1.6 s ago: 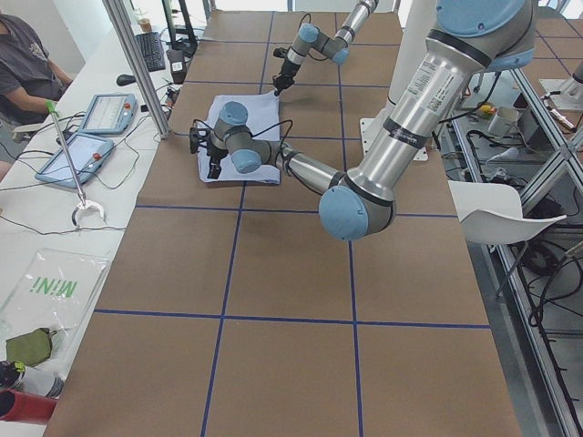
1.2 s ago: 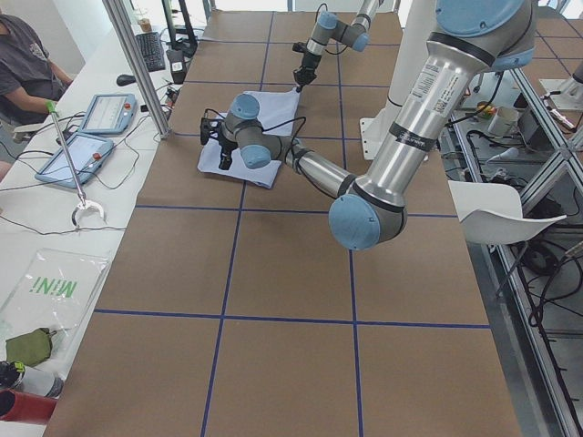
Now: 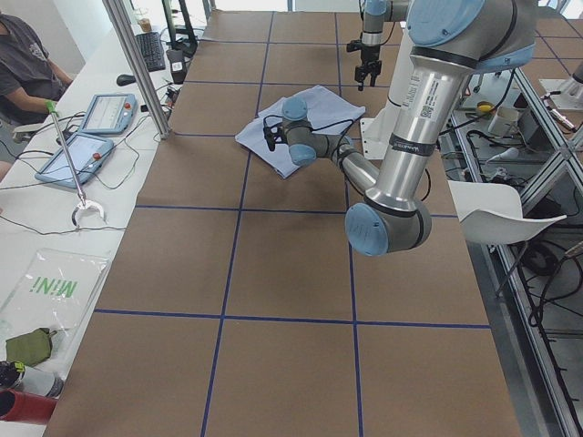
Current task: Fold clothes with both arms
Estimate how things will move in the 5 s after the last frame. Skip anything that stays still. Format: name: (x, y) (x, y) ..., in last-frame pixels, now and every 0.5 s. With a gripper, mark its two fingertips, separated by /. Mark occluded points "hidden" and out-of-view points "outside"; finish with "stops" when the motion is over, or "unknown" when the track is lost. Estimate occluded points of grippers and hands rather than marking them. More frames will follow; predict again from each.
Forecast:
robot's left gripper: (295, 160)/(289, 142) (295, 171)/(289, 156) (292, 170)/(290, 165) (290, 168)/(290, 168) (293, 175)/(289, 165) (295, 176)/(290, 164) (294, 175)/(290, 165) (293, 171)/(291, 168) (289, 169)/(289, 169) (286, 176)/(283, 166) (286, 179)/(283, 167)
robot's right gripper: (358, 90)/(369, 86) (319, 79)/(333, 79) (310, 83)/(324, 82) (308, 85)/(322, 85) stops

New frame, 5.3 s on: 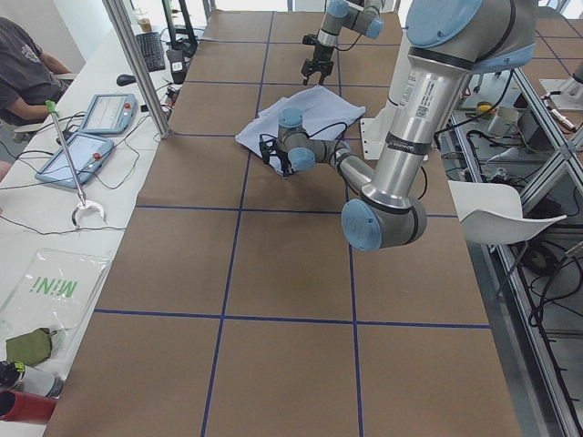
light blue striped shirt: (299, 128) (297, 128) (292, 130) (278, 137) (264, 144) stops
robot's left gripper: (286, 178)/(283, 168) (285, 172)/(285, 172) (261, 170)/(261, 169) (211, 161)/(211, 160) (207, 152)/(206, 147) (227, 157)/(227, 142) stops
robot's right gripper: (305, 85)/(320, 85) (305, 85)/(319, 85) (301, 81)/(316, 81) (301, 80)/(316, 80) (311, 92)/(325, 91) (322, 113)/(336, 111) (315, 118)/(330, 117) (314, 120)/(329, 119) (315, 121)/(330, 120) (317, 122)/(331, 121) (322, 124)/(325, 124)

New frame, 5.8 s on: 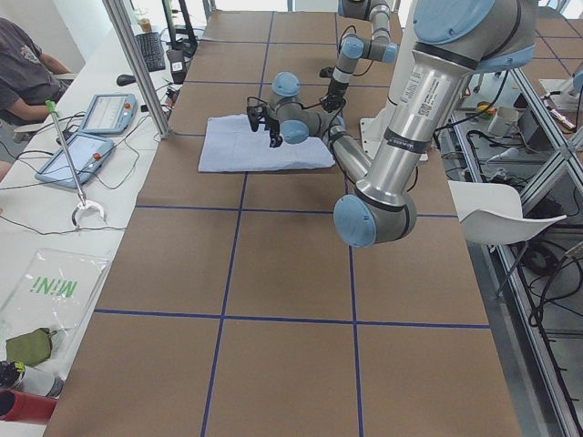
light blue striped shirt: (266, 143) (271, 141) (274, 140) (274, 140) (274, 140) (278, 138) (282, 136) (285, 134) (277, 136) (270, 135) (266, 134)
robot's left gripper: (272, 147)/(267, 131) (314, 153)/(307, 139) (333, 163)/(325, 150) (339, 167)/(332, 155) (336, 160)/(336, 160) (349, 137)/(349, 136) (355, 120)/(355, 119) (321, 113)/(321, 113) (283, 123)/(283, 123) (253, 137)/(253, 137) (238, 145)/(238, 145)
robot's right gripper: (326, 118)/(327, 118) (333, 115)/(333, 115) (334, 116)/(334, 115) (334, 115)/(334, 115) (334, 114)/(334, 114) (350, 104)/(350, 104) (342, 86)/(342, 86) (301, 82)/(302, 82) (275, 89)/(275, 89) (257, 97)/(257, 97) (247, 104)/(247, 104)

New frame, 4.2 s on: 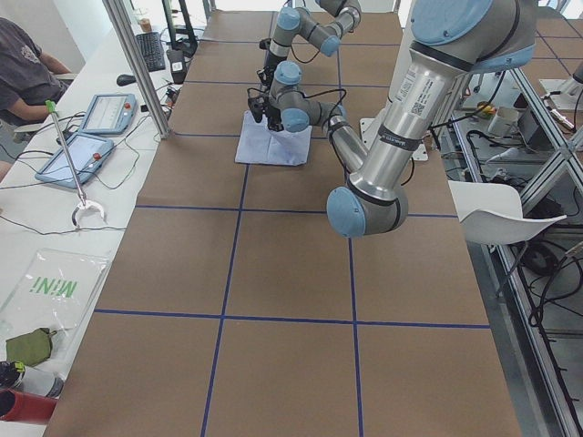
robot's left gripper: (270, 129)/(270, 128) (246, 141)/(246, 141) (233, 148)/(233, 147) (221, 158)/(218, 143) (217, 177)/(222, 157) (199, 214)/(215, 195) (177, 254)/(200, 234) (178, 288)/(201, 262) (190, 299)/(211, 272) (195, 294)/(213, 265) (192, 279)/(212, 252)
robot's right gripper: (267, 93)/(267, 93) (252, 101)/(252, 101) (244, 105)/(245, 105) (230, 98)/(242, 96) (235, 76)/(247, 70) (248, 46)/(254, 39) (270, 22)/(271, 15) (282, 8)/(282, 2) stops

